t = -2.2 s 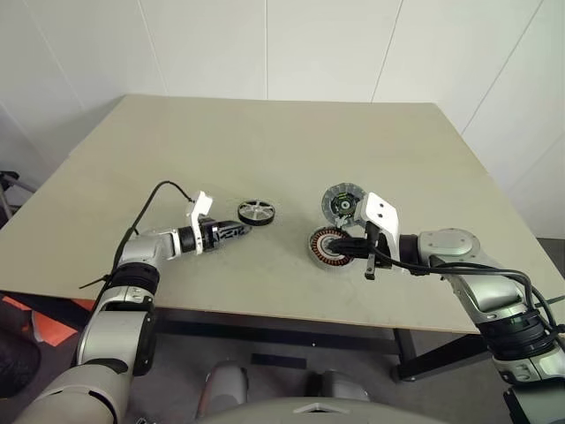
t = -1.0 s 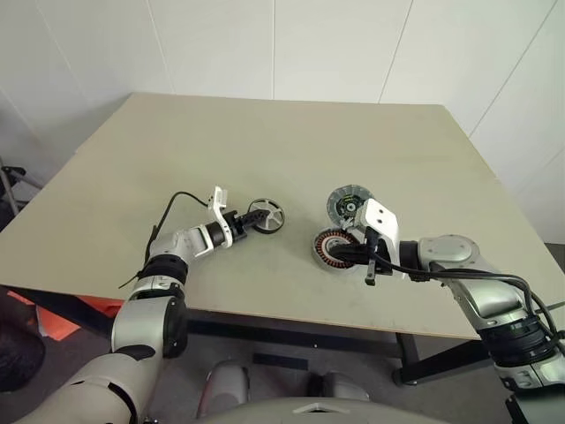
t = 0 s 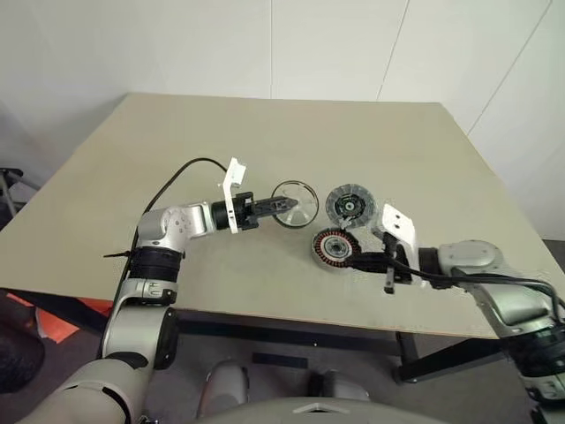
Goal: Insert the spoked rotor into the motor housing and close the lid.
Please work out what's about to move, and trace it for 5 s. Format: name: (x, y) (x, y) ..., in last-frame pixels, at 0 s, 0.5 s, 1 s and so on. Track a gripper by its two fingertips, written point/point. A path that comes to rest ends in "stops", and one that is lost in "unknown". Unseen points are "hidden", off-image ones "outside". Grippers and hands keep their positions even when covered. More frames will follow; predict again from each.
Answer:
spoked rotor: (295, 204) (326, 233) (335, 246) (344, 240) (343, 246) (343, 246) (347, 243) (346, 246) (345, 248) (343, 249) (341, 251)
left gripper: (298, 202)/(291, 207) (329, 230)/(322, 232) (338, 245)/(332, 246) (349, 238)/(342, 238) (346, 244)/(339, 245) (345, 245)/(339, 246) (351, 239)/(344, 241) (350, 244)/(343, 245) (328, 236)/(321, 232) (300, 227)/(293, 216) (272, 217)/(266, 201)
right gripper: (347, 260)/(349, 261) (379, 231)/(380, 232) (370, 238)/(372, 238) (368, 242)/(370, 243) (369, 245)/(371, 246) (369, 244)/(371, 245) (370, 248)/(372, 248) (370, 247)/(372, 248) (360, 244)/(363, 244) (348, 240)/(351, 239) (336, 236)/(340, 234)

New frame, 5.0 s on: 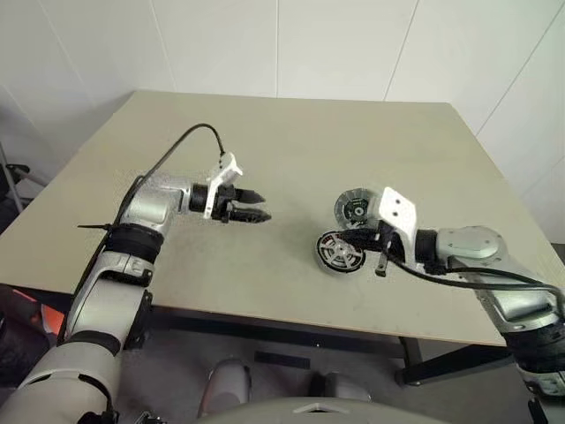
spoked rotor: (341, 251) (335, 249) (335, 249) (334, 249) (334, 248) (332, 247) (329, 246) (328, 246) stops
motor housing with copper coils: (341, 253) (335, 251) (335, 251) (334, 251) (334, 251) (332, 250) (329, 248) (328, 248) stops
round gray motor lid: (358, 210) (352, 208) (351, 208) (351, 208) (350, 208) (349, 207) (346, 206) (343, 205) stops
left gripper: (272, 217)/(266, 201) (274, 229)/(267, 211) (274, 226)/(267, 209) (275, 226)/(267, 209) (275, 225)/(268, 209) (274, 227)/(269, 210) (272, 240)/(269, 216) (276, 239)/(273, 216) stops
right gripper: (336, 236)/(340, 234) (330, 243)/(335, 229) (329, 226)/(333, 224) (330, 237)/(335, 234) (338, 240)/(343, 237) (371, 236)/(373, 232) (374, 252)/(366, 241) (347, 248)/(344, 246) (341, 250)/(338, 247) (340, 259)/(336, 256) (350, 260)/(337, 254)

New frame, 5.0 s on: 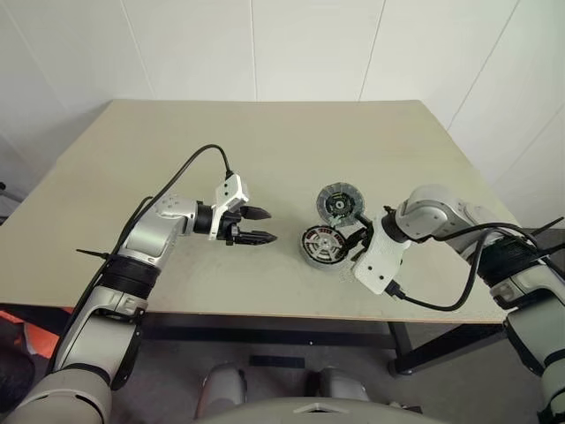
spoked rotor: (324, 245) (327, 239) hidden hidden hidden (321, 240) (321, 241) (326, 243) (333, 244) stops
motor housing with copper coils: (324, 247) (324, 242) (316, 238) (316, 236) (318, 239) (320, 242) (321, 243) (326, 245) (333, 247) stops
round gray motor lid: (340, 204) (356, 211) hidden hidden hidden (363, 228) (364, 229) (372, 232) (381, 234) stops
left gripper: (277, 238)/(272, 216) (280, 237)/(274, 216) (283, 237)/(276, 216) (285, 237)/(278, 216) (285, 238)/(278, 218) (284, 240)/(277, 220) (284, 240)/(276, 221) (285, 240)/(277, 219) (288, 229)/(280, 209) (294, 213)/(285, 195) (292, 224)/(286, 204)
right gripper: (350, 260)/(337, 254) (346, 256)/(341, 248) (330, 251)/(323, 238) (324, 247)/(317, 230) (326, 252)/(319, 235) (327, 256)/(322, 239) (324, 257)/(319, 240) (324, 232)/(318, 214) (357, 190)/(358, 178) (414, 189)/(418, 194) (416, 230)/(418, 235)

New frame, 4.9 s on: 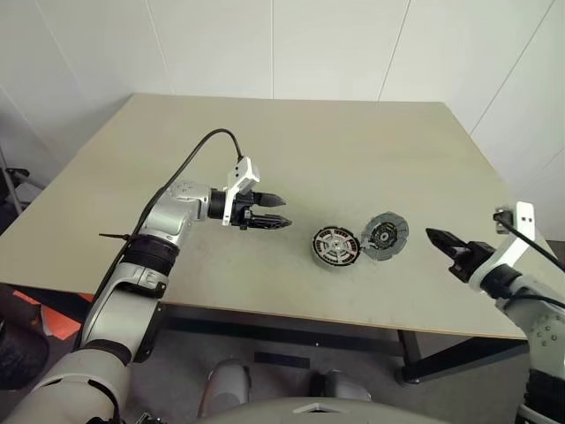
round gray motor lid: (385, 236) (364, 232) (344, 239) (337, 243) (338, 244) (338, 244) (335, 244) stops
right gripper: (426, 230)/(428, 234) (375, 233)/(378, 236) (337, 239)/(340, 242) (324, 242)/(326, 245) (328, 237)/(331, 235) (333, 236)/(342, 224) (324, 255)/(344, 228) (318, 255)/(338, 228) stops

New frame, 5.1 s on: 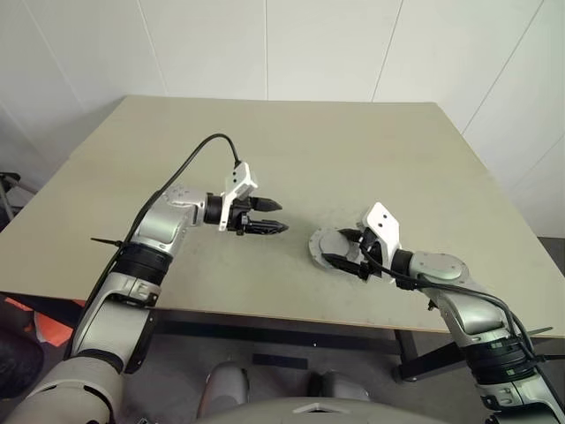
motor housing with copper coils: (334, 250) (335, 250) (333, 248) (336, 248) (340, 249) (350, 249) stops
round gray motor lid: (334, 247) (335, 246) (333, 244) (337, 244) (340, 246) (351, 233) (354, 242) (358, 250) (354, 237) (353, 237) (354, 244)
right gripper: (321, 255)/(337, 231) (322, 253)/(340, 231) (320, 250)/(338, 228) (325, 251)/(341, 228) (328, 253)/(343, 228) (337, 238)/(356, 218) (342, 246)/(358, 228) (347, 256)/(363, 235) (341, 243)/(358, 223) (341, 243)/(358, 222) (342, 251)/(358, 227)

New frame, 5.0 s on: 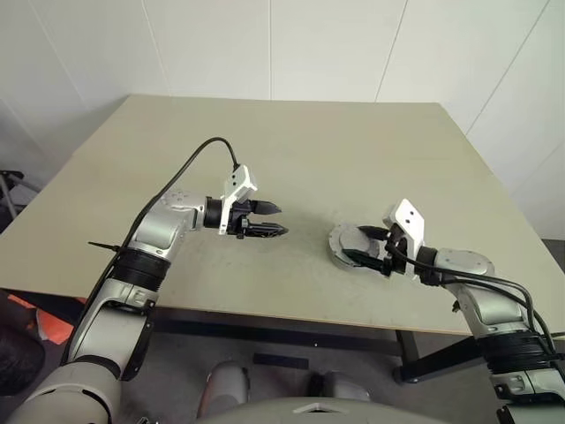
left gripper: (289, 231)/(282, 211) (288, 231)/(282, 211) (288, 231)/(282, 211) (298, 229)/(291, 209) (310, 227)/(302, 206) (331, 213)/(320, 194) (354, 230)/(347, 219) (367, 244)/(363, 236) (362, 247)/(358, 238) (356, 250)/(354, 240) (355, 250)/(352, 240)

